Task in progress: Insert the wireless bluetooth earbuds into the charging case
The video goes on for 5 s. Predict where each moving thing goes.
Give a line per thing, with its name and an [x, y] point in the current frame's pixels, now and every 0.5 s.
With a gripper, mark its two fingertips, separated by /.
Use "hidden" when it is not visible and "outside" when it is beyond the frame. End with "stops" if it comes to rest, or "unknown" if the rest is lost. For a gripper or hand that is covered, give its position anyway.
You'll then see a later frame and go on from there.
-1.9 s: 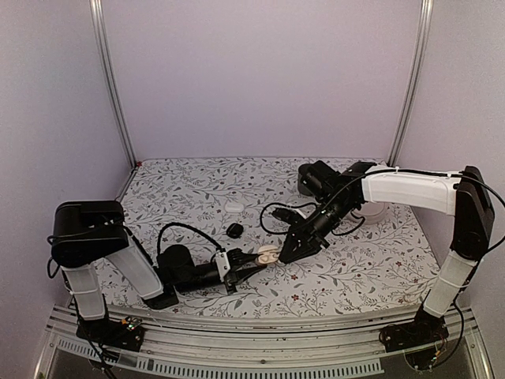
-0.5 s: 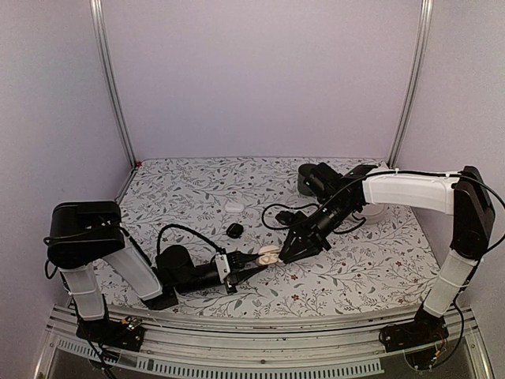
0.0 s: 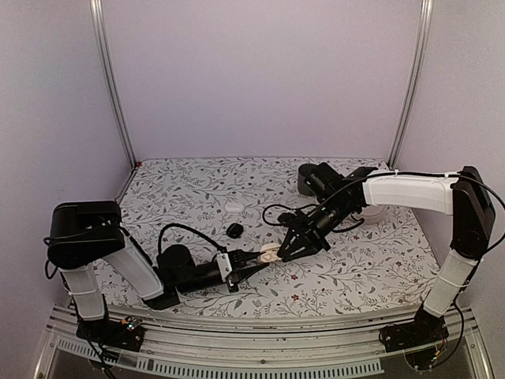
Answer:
pale pink charging case: [270, 253] [271, 249] [274, 246] [276, 245] [278, 245] [279, 245] [278, 244] [278, 243] [277, 244] [277, 244] [272, 245]
robot's left gripper: [265, 256]/[268, 264] [268, 252]/[271, 260] [271, 249]/[274, 257] stops
robot's right gripper: [280, 255]/[284, 259] [279, 250]/[285, 256] [279, 247]/[286, 255] [282, 248]/[290, 257] [283, 244]/[293, 255] [286, 241]/[297, 252] [283, 236]/[294, 247] [281, 239]/[293, 250] [276, 241]/[289, 250] [276, 241]/[288, 250] [280, 240]/[292, 249]

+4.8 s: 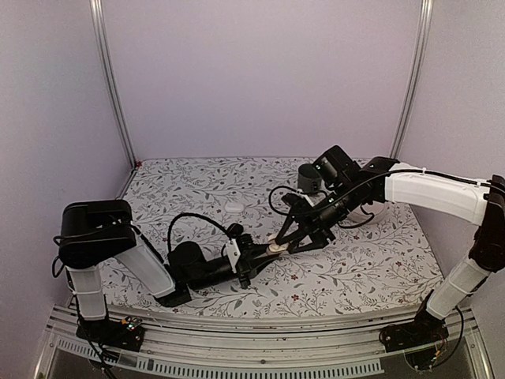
pale pink charging case: [277, 244] [266, 247] [252, 251] [242, 243] [243, 244] [239, 248] [222, 212] [188, 198] [207, 213] [221, 216] [224, 216]
robot's left gripper: [274, 248]/[278, 255] [268, 252]/[271, 259] [248, 259]/[249, 267] [238, 243]/[238, 250] [246, 249]/[247, 255] [238, 256]/[239, 260] [222, 218]/[223, 221] [186, 205]/[190, 204] [202, 217]/[207, 214] [183, 215]/[198, 209] [216, 223]/[234, 224]
robot's right gripper: [278, 242]/[290, 251] [290, 234]/[301, 241] [294, 237]/[302, 240] [259, 234]/[265, 234] [239, 229]/[243, 227] [248, 216]/[252, 214] [277, 208]/[284, 209] [282, 220]/[291, 222] [284, 230]/[293, 233] [293, 231]/[301, 234] [298, 235]/[308, 237]

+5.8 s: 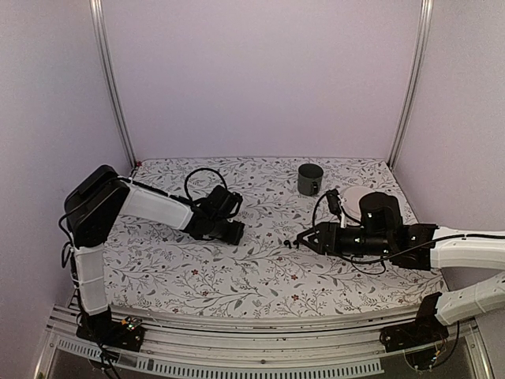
black charging case: [235, 231] [244, 224] [257, 230] [262, 234] [265, 232] [266, 224] [263, 212] [259, 212] stops
robot's left gripper: [226, 229]/[242, 235] [230, 228]/[239, 233] [254, 223]/[261, 238] [262, 229]/[268, 246] [259, 224]/[269, 249] [233, 216]/[248, 243] [240, 217]/[240, 228] [250, 214]/[247, 220] [253, 212]/[251, 217] stops
robot's right gripper: [298, 238]/[308, 240] [291, 241]/[302, 243] [269, 235]/[280, 235] [263, 242]/[271, 241] [264, 241]/[268, 241] [273, 233]/[275, 232] [269, 219]/[271, 217] [266, 218]/[267, 216] [264, 218]/[265, 216] stops

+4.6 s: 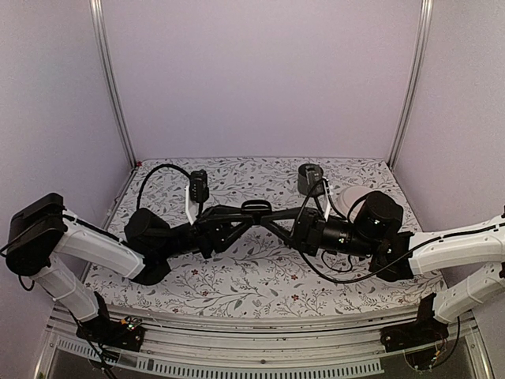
black charging case: [256, 212] [258, 211] [256, 230] [255, 246] [254, 245] [255, 239] [255, 234] [250, 230] [241, 229] [233, 227] [230, 225]
robot's left gripper: [256, 215]/[253, 221] [257, 215]/[256, 220] [252, 231]/[251, 238] [252, 245]/[250, 253] [251, 245]/[249, 252] [252, 247]/[249, 254] [252, 237]/[250, 245] [246, 230]/[246, 238] [235, 229]/[237, 238] [227, 228]/[229, 236] [224, 228]/[226, 236]
robot's right gripper: [262, 219]/[263, 217] [263, 219]/[264, 217] [275, 233]/[282, 223] [260, 248]/[271, 233] [261, 244]/[274, 230] [268, 233]/[282, 220] [265, 236]/[278, 222] [272, 235]/[284, 226] [296, 234]/[308, 234] [296, 244]/[305, 244] [280, 234]/[288, 233]

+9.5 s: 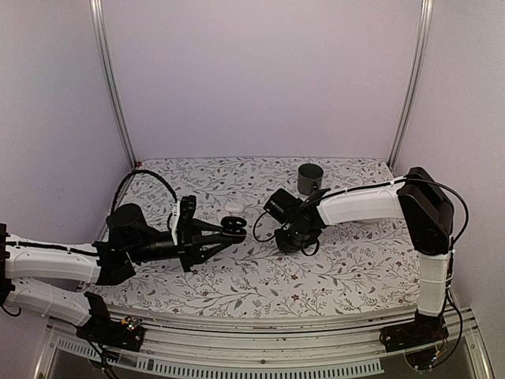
black charging case: [234, 229] [234, 229] [234, 229] [234, 230] [242, 222] [250, 214] [255, 209] [259, 209] stops
black earbud: hidden hidden hidden hidden hidden [275, 195] [262, 202] [254, 203] [249, 202] [251, 203] [253, 205]
robot's left gripper: [229, 233]/[231, 240] [230, 232]/[231, 240] [230, 229]/[231, 237] [230, 233]/[232, 239] [239, 232]/[242, 238] [247, 218]/[250, 224] [252, 215]/[255, 221] [257, 213]/[260, 219] stops
robot's right gripper: [287, 246]/[293, 244] [287, 247]/[293, 245] [288, 247]/[292, 246] [292, 242]/[295, 242] [289, 210]/[292, 211] [282, 197]/[285, 198] [262, 202]/[264, 202] [255, 201]/[258, 201] [252, 198]/[254, 199] [254, 205]/[256, 205] [254, 205]/[256, 205]

